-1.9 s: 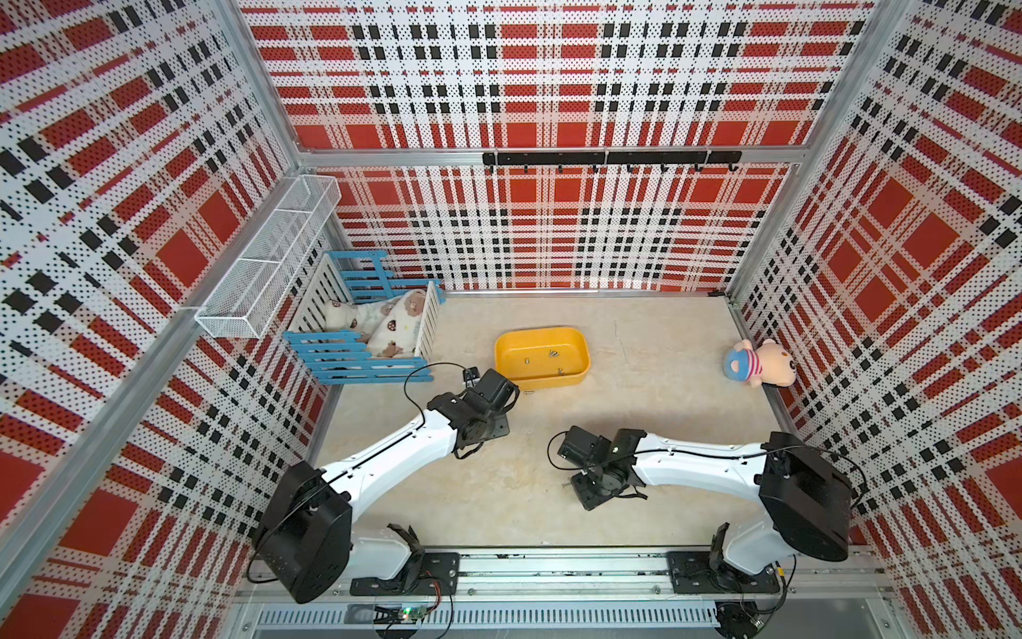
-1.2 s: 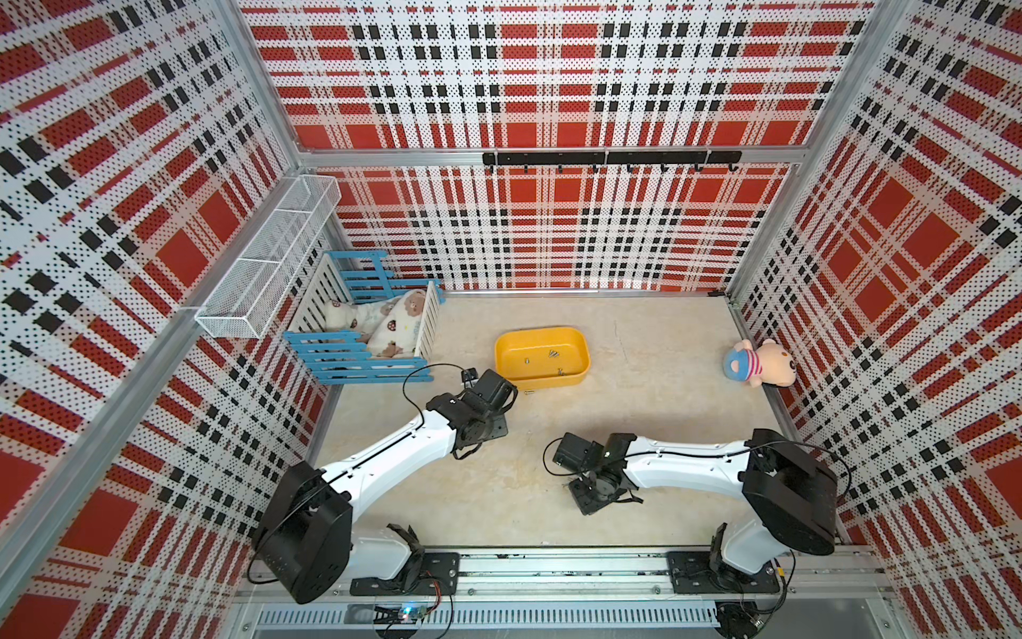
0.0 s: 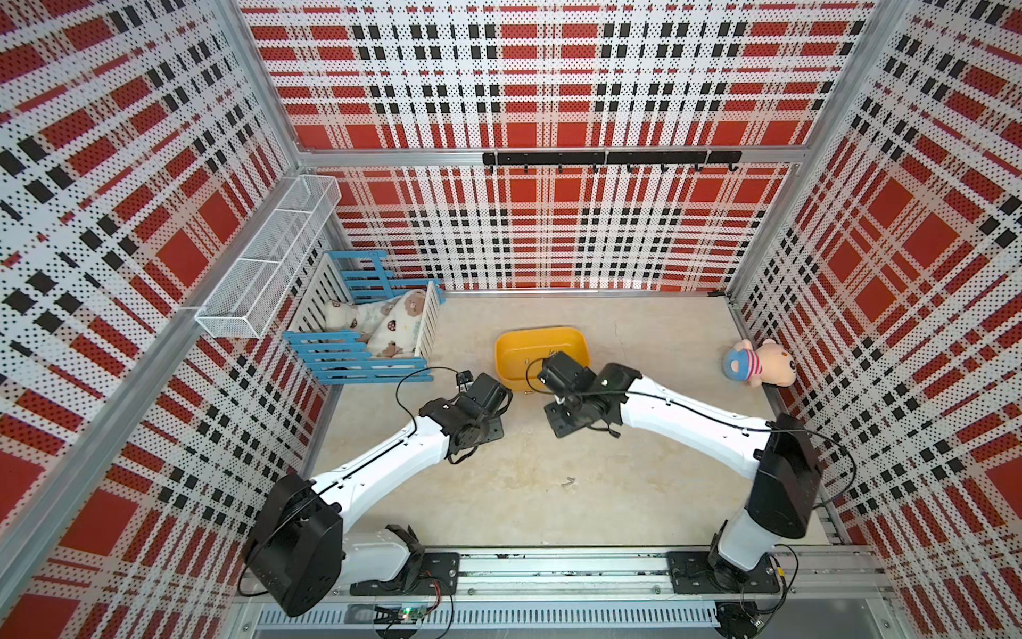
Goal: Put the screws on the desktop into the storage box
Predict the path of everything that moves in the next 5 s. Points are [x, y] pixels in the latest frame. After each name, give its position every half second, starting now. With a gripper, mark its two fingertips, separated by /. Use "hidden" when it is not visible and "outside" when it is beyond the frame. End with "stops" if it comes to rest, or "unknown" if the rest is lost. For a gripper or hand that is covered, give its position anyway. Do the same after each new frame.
left gripper: [487, 430]/[497, 436] [485, 430]/[495, 436] [485, 430]/[495, 436] [486, 429]/[496, 435] [487, 428]/[497, 435] [532, 448]/[540, 455] [564, 466]/[570, 474] [574, 476]/[578, 484] stops
right gripper: [559, 431]/[557, 428] [537, 368]/[539, 364] [530, 364]/[532, 360] [529, 361]/[533, 357] [530, 360]/[536, 355] [582, 358]/[589, 353] [638, 374]/[644, 368] [659, 382]/[666, 376] stops

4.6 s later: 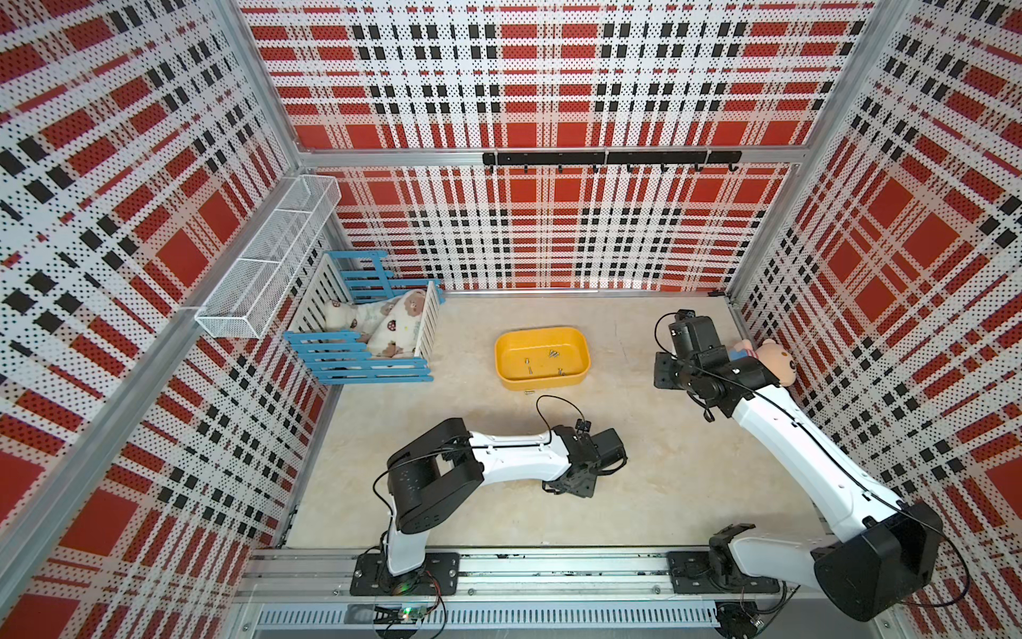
left gripper: [572, 478]/[575, 484] [572, 479]/[573, 482] [572, 474]/[574, 477] [569, 440]/[571, 443] [550, 374]/[553, 376] [538, 361]/[541, 363] [532, 362]/[537, 364] [528, 346]/[536, 349] [514, 323]/[523, 326] [479, 349]/[489, 352] [472, 353]/[482, 356]
right gripper: [658, 385]/[664, 379] [658, 385]/[664, 379] [658, 387]/[664, 380] [655, 387]/[662, 381] [649, 389]/[656, 383] [646, 390]/[652, 383] [645, 390]/[652, 383] [631, 400]/[634, 392] [598, 432]/[595, 423] [580, 483]/[572, 473] [570, 492]/[562, 482]

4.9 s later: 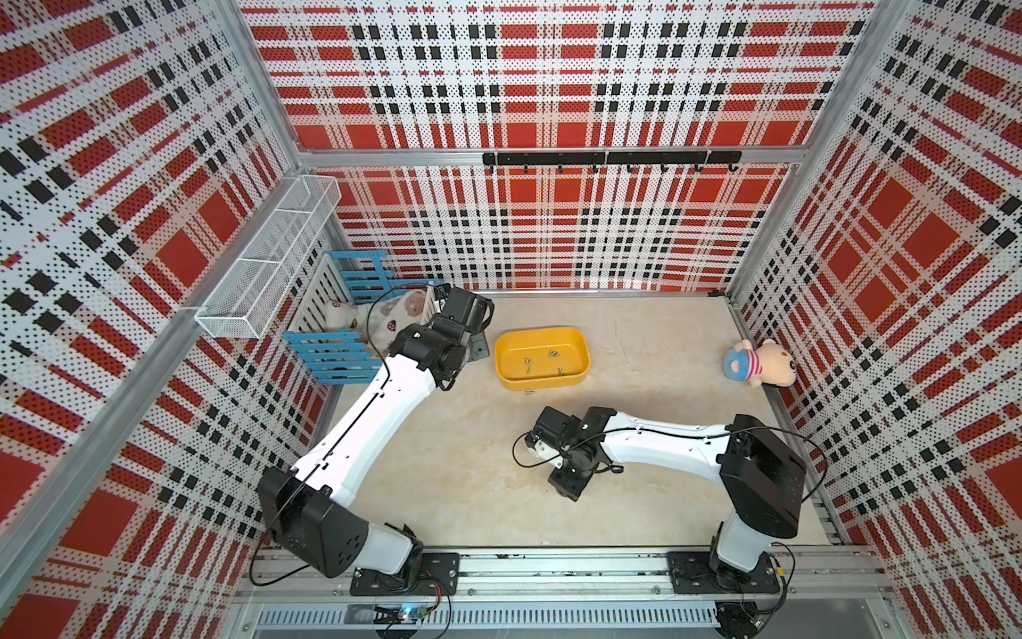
left gripper: [473, 353]/[482, 356] [470, 353]/[479, 356] [470, 353]/[479, 356] [470, 353]/[479, 356] [470, 353]/[479, 356] [469, 355]/[478, 358] [468, 366]/[478, 369] [481, 385]/[491, 388] [506, 391]/[516, 395] [517, 394]/[527, 397] [521, 392]/[530, 396]
right gripper: [570, 492]/[562, 482] [570, 490]/[562, 482] [569, 489]/[562, 482] [567, 486]/[564, 482] [564, 477]/[561, 474] [549, 426]/[546, 423] [543, 359]/[541, 356] [548, 357]/[547, 353] [549, 358]/[553, 353] [564, 348]/[570, 343] [590, 351]/[596, 346]

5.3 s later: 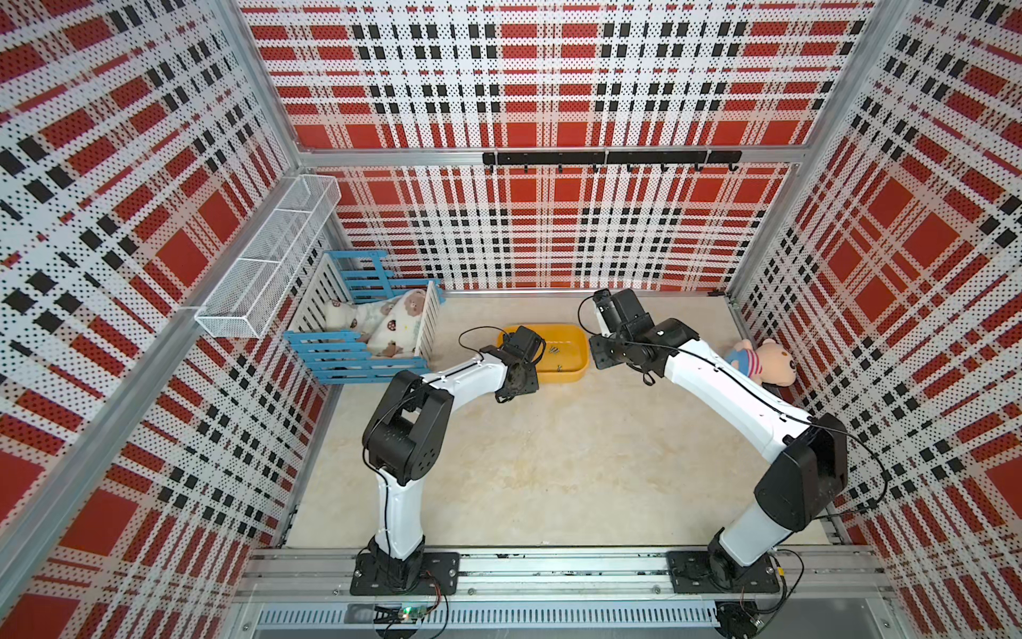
left gripper: [521, 387]/[530, 390] [527, 393]/[537, 396] [529, 390]/[537, 393] [531, 388]/[539, 392] [534, 386]/[541, 389] [536, 386]/[540, 388] [535, 391]/[538, 393] [540, 372]/[543, 374] [531, 360]/[534, 362] [525, 353]/[530, 355] [523, 349]/[532, 352]

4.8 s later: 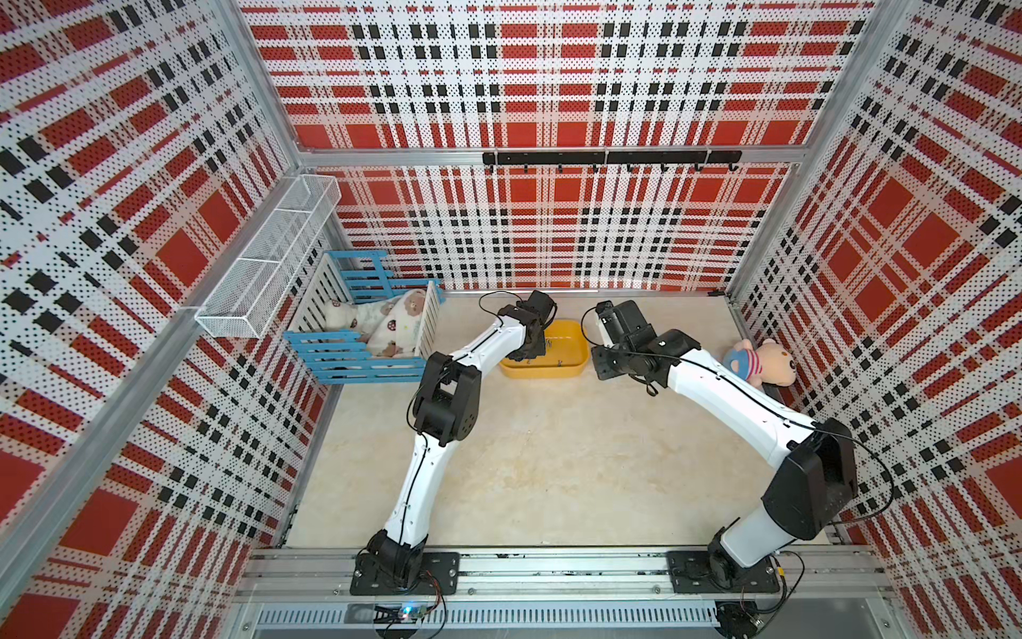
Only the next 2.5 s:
left gripper: [524, 353]/[532, 356] [522, 343]/[532, 347] [441, 349]/[465, 346] [392, 373]/[425, 366] [382, 387]/[415, 379] [386, 379]/[422, 373]
right gripper: [599, 375]/[605, 371] [605, 377]/[612, 372] [653, 379]/[678, 375] [668, 374]/[707, 373] stops

